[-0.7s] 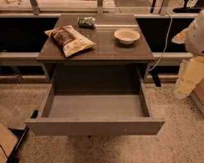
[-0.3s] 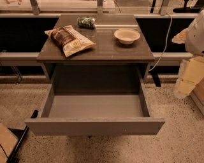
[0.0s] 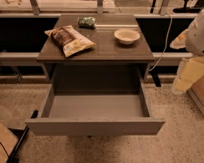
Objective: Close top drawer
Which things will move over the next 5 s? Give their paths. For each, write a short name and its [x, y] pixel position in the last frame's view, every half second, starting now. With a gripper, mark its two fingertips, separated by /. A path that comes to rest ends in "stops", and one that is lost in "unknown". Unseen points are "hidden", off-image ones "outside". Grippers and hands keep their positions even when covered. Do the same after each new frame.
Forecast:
gray top drawer: [96, 99] [96, 99] [96, 99] [96, 99] [96, 99] [96, 98] [96, 96] [96, 94] [96, 89] [96, 86] [96, 84]
robot gripper with yellow fingers: [171, 46]/[175, 92] [165, 72]/[168, 91] [159, 85]/[162, 92] [151, 97]/[153, 101] [136, 117]/[139, 121] [130, 131]/[133, 135] [129, 133]/[132, 136] [128, 130]/[131, 134] [124, 123]/[126, 126] [120, 116]/[122, 119] [119, 111]/[120, 114]

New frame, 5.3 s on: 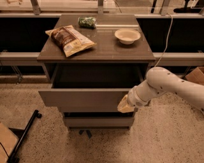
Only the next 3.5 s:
gray top drawer: [96, 81] [96, 81] [96, 78] [96, 75] [97, 73] stops
robot gripper with yellow fingers: [118, 108]/[119, 110] [117, 104]/[119, 107] [116, 96]/[117, 99] [114, 88]/[115, 91] [114, 89]/[115, 92] [113, 89]/[114, 92] [114, 83]/[114, 99] [115, 78]/[115, 107]

